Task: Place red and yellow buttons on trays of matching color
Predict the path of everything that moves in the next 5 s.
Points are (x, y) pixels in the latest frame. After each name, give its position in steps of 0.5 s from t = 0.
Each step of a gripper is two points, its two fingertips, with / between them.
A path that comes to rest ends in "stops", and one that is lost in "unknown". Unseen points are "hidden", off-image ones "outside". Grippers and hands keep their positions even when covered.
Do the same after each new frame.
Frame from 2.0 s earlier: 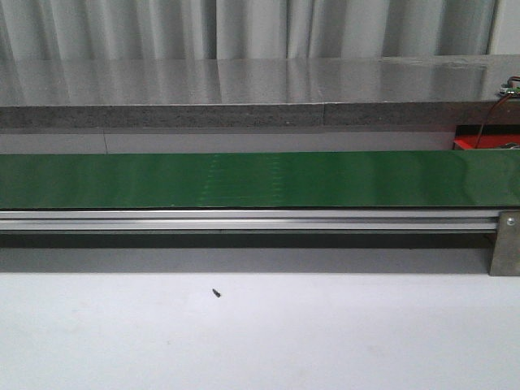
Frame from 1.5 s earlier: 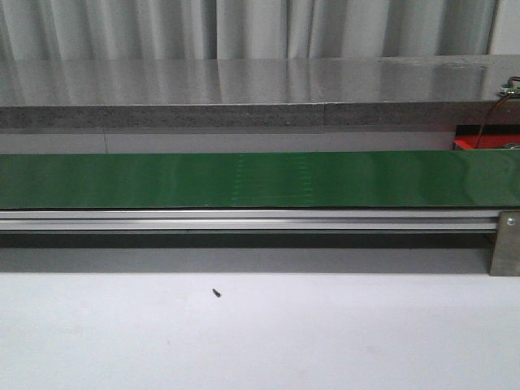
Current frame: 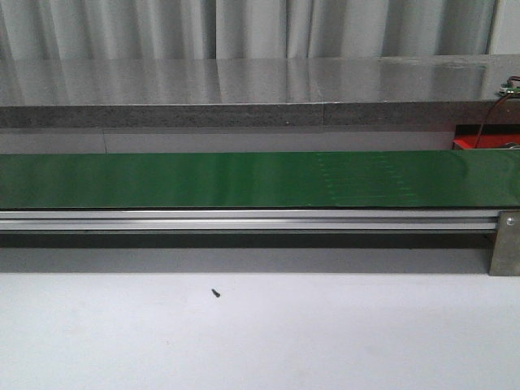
red mushroom push button: hidden hidden hidden (2, 158) (16, 156) (44, 155) (74, 154) (103, 154) (137, 154) (170, 154) (202, 154)

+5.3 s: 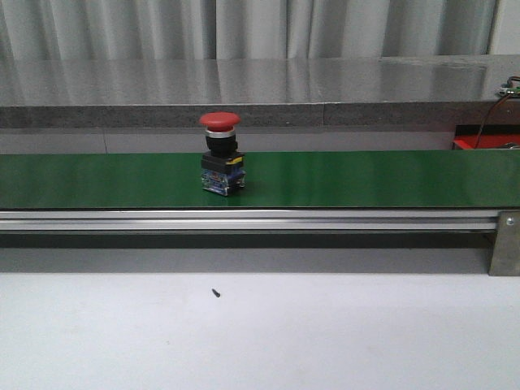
red mushroom push button: (222, 154) (254, 154) (286, 154) (319, 153) (352, 153) (385, 153) (419, 152) (451, 149) (477, 131) (493, 121) hidden
red mushroom push button: hidden hidden hidden (1, 160) (16, 156) (43, 155) (74, 154) (106, 154) (138, 154) (171, 153) (203, 153)
robot's right gripper: outside outside outside outside outside outside outside (465, 98)/outside (459, 145)/(490, 145) outside outside

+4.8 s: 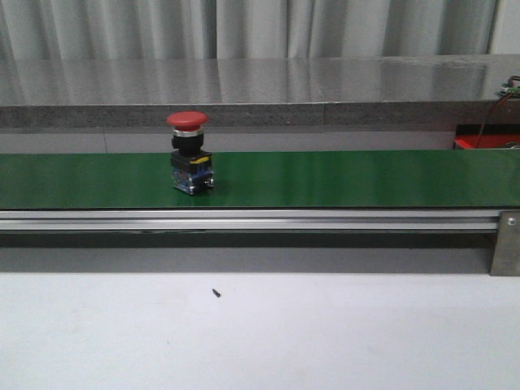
red mushroom push button: (190, 153) (222, 153) (253, 152) (285, 152) (316, 152) (349, 152) (382, 152) (444, 125) (509, 85) hidden hidden
robot's right gripper: outside outside outside outside (484, 27)/outside (397, 88)/(451, 91) (356, 119)/(407, 116) (391, 129)/(419, 127) outside outside outside

